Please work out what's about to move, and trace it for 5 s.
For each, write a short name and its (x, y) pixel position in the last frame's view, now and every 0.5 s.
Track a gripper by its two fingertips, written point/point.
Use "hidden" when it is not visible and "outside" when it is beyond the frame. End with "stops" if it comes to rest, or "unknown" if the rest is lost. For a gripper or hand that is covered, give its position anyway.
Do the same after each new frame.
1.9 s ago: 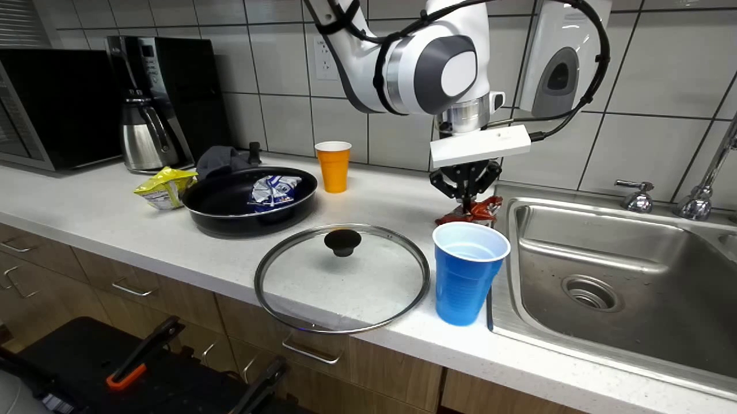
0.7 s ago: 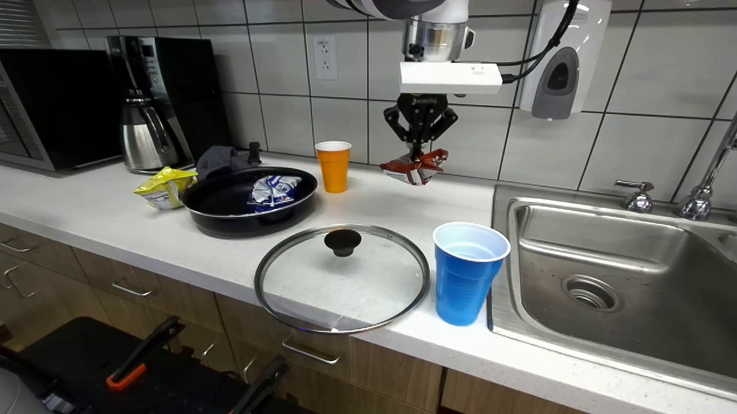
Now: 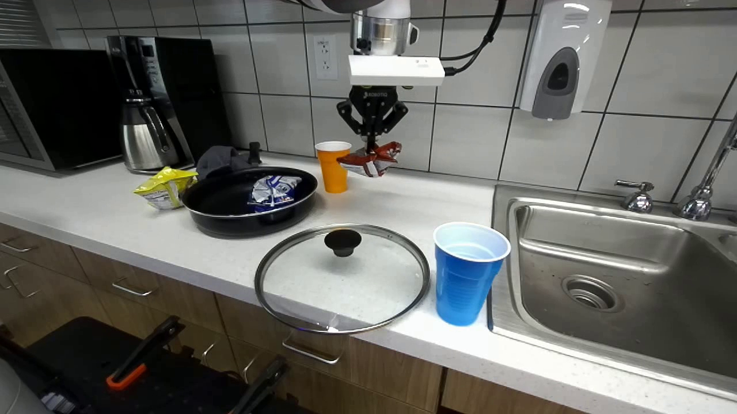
red snack bag: (370, 160) (344, 154) (322, 154) (297, 164) (281, 171) (274, 174) (276, 180) (274, 184) (273, 185) (276, 182) (273, 179)
gripper: (370, 153)/(370, 153) (345, 146)/(344, 146) (323, 146)/(323, 146) (293, 154)/(293, 154) (275, 162)/(275, 162) (269, 162)/(269, 162) (270, 169)/(269, 169) (263, 181)/(263, 180) (260, 180)/(260, 180) (270, 170)/(270, 170) (268, 164)/(268, 164)

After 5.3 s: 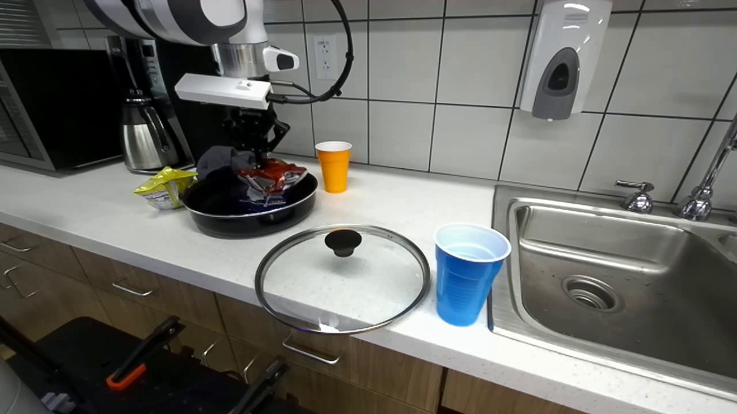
red snack bag: (272, 177) (266, 187) (264, 194) (263, 201) (261, 205) stops
gripper: (263, 167)/(263, 167) (257, 177)/(257, 177) (254, 184)/(254, 184) (252, 192)/(252, 192) (257, 194)/(253, 194) (274, 184)/(247, 182) (282, 174)/(242, 172) (282, 162)/(242, 160) (263, 148)/(223, 147) (239, 140)/(196, 140) (208, 142)/(162, 146)

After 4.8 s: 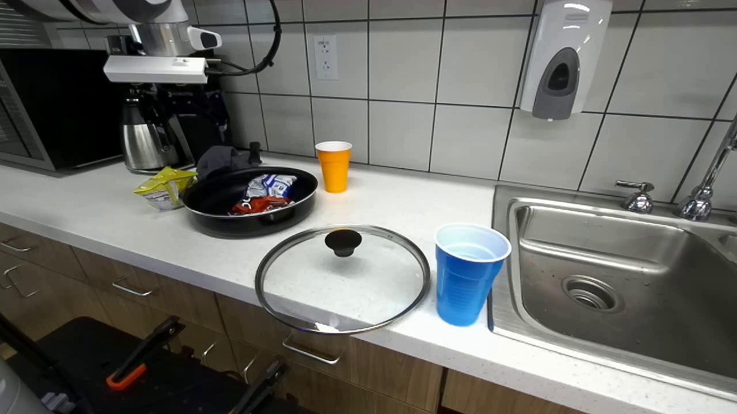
gripper: (221, 140)/(176, 143) (199, 145)/(152, 151) (200, 146)/(152, 152) (200, 146)/(152, 152) (200, 147)/(153, 153) (196, 149)/(150, 156) (194, 150)/(149, 158) (186, 156)/(143, 163) (188, 164)/(146, 171) (190, 164)/(149, 172) (192, 167)/(152, 175)

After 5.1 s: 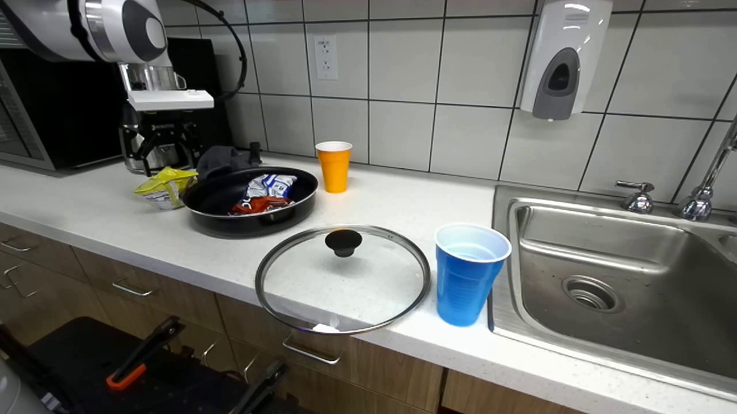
yellow snack bag: (166, 189) (168, 189) (174, 189) (179, 166) (184, 144) (201, 143) (207, 156) (213, 167) (218, 176) (220, 184) (220, 187)
gripper: (192, 167)/(152, 175) (184, 173)/(164, 177) (174, 174)/(174, 174) (174, 159)/(174, 159) (183, 129)/(182, 129) (202, 126)/(201, 126) (205, 144)/(204, 144) (215, 151)/(214, 151) (219, 161)/(219, 161) (222, 169)/(221, 169) (222, 172)/(222, 172)

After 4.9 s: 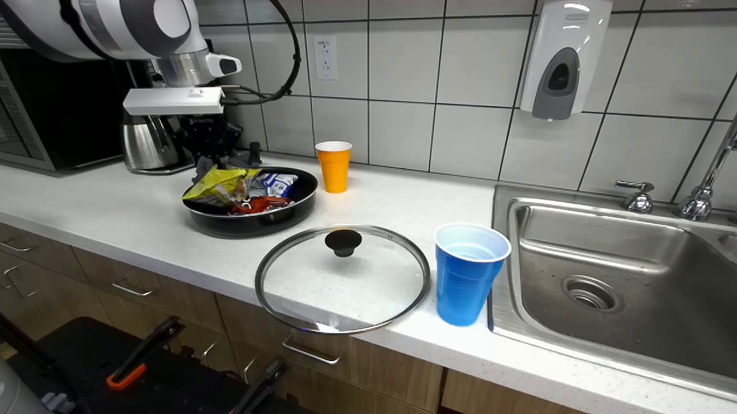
gripper: (222, 171)/(222, 171) (219, 174)/(219, 174) (220, 176)/(219, 176) (223, 176)/(217, 176) (233, 139)/(203, 145) (233, 124)/(189, 134) (234, 125)/(188, 134) (237, 130)/(189, 138) (249, 139)/(200, 145) (249, 139)/(200, 144) (260, 145)/(213, 149)

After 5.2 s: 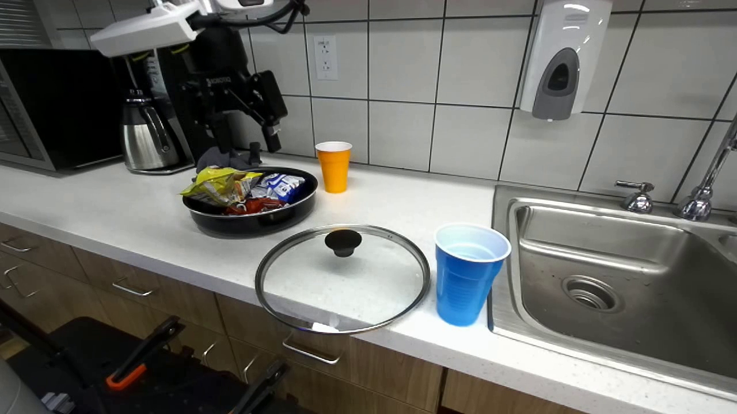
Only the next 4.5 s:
gripper: (275, 149)/(229, 151) (310, 164)/(265, 160) (338, 180)/(296, 173) (356, 213)/(316, 200) (357, 237)/(319, 221) (356, 248)/(319, 231) (358, 252)/(322, 234) stops

